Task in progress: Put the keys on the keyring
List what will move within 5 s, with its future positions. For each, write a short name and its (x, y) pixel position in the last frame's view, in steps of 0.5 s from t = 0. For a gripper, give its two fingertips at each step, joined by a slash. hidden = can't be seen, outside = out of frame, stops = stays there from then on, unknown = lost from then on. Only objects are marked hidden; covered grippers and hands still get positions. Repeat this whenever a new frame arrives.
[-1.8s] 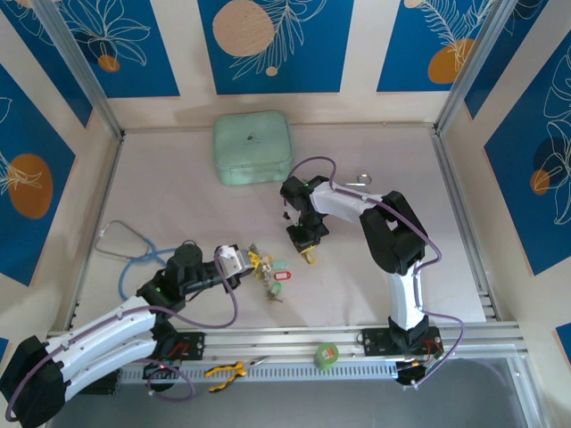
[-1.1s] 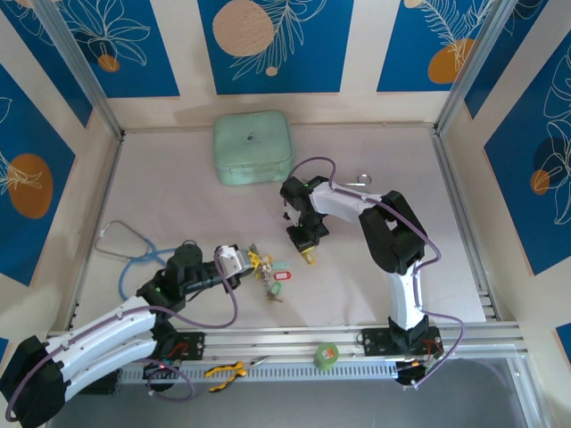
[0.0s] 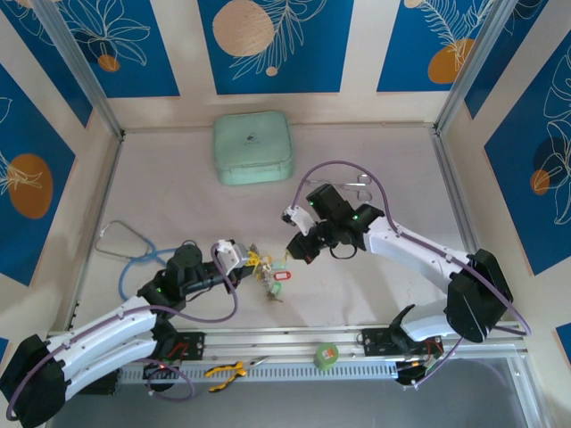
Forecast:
key with yellow tag: (286, 256) (272, 260) (268, 260) (264, 259) (263, 258) (262, 257) (261, 256) (261, 255) (264, 256) (268, 256) (269, 257)
robot's right gripper: (289, 251)/(289, 251) (274, 258)/(274, 258) (265, 258)/(265, 258) (264, 257)/(265, 256) (265, 255)/(265, 255) (265, 253)/(265, 253) (264, 253)/(264, 253) (263, 252)/(263, 252) (262, 256)/(262, 255) (269, 249)/(269, 249) (272, 249)/(272, 249)

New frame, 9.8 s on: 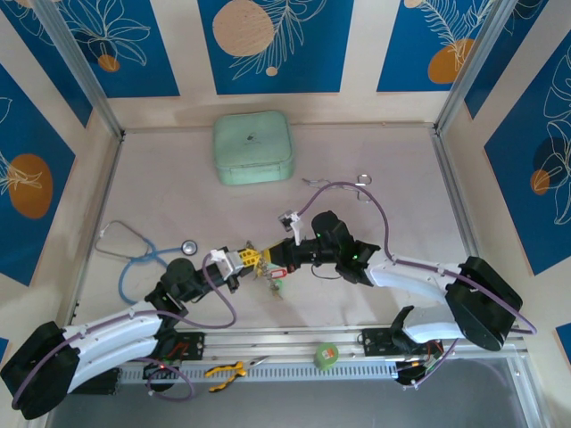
key with yellow tag: (265, 256) (269, 266) (269, 267) (272, 267) (274, 269) (274, 264) (270, 264) (269, 268) (272, 268) stops
robot's left gripper: (259, 255)/(259, 255) (260, 254)/(261, 255) (264, 256)/(264, 257) (265, 257)/(265, 257) (265, 257)/(265, 258) (262, 253)/(266, 262) (260, 256)/(264, 263) (265, 263)/(265, 263) stops
robot's right gripper: (266, 251)/(266, 251) (272, 251)/(278, 244) (275, 254)/(276, 244) (271, 259)/(271, 251) (268, 258)/(268, 254) (270, 255)/(270, 255) (268, 258)/(268, 258) (267, 261)/(267, 261) (271, 262)/(270, 251) (274, 258)/(274, 247) (273, 264)/(273, 254)

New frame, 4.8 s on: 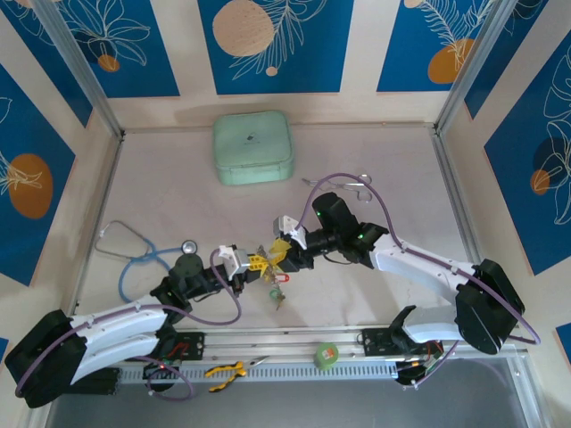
robot's right gripper: (272, 262)/(272, 252) (272, 267)/(273, 258) (275, 264)/(275, 263) (273, 267)/(274, 263) (271, 264)/(271, 257) (269, 261)/(269, 261) (271, 261)/(271, 261) (273, 267)/(272, 259) (272, 265)/(272, 260) (272, 263)/(272, 263) (279, 266)/(279, 256)

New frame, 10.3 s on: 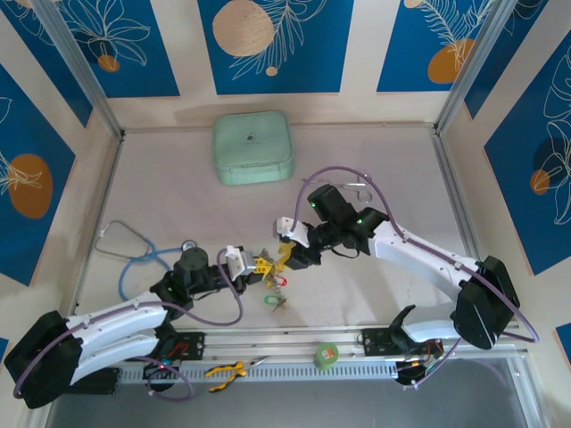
robot's left gripper: (270, 266)/(270, 266) (270, 265)/(270, 266) (270, 266)/(270, 266) (271, 266)/(271, 266) (271, 265)/(271, 266) (269, 261)/(271, 267) (271, 265)/(271, 266) (273, 262)/(273, 262) (276, 263)/(276, 264) (277, 264)/(277, 264) (277, 255)/(278, 257)
robot's right gripper: (281, 262)/(281, 253) (278, 267)/(278, 260) (279, 266)/(279, 266) (279, 267)/(279, 259) (275, 267)/(275, 262) (277, 263)/(277, 263) (277, 265)/(277, 265) (283, 263)/(283, 254) (281, 265)/(281, 257) (281, 264)/(281, 261) (283, 257)/(283, 256)

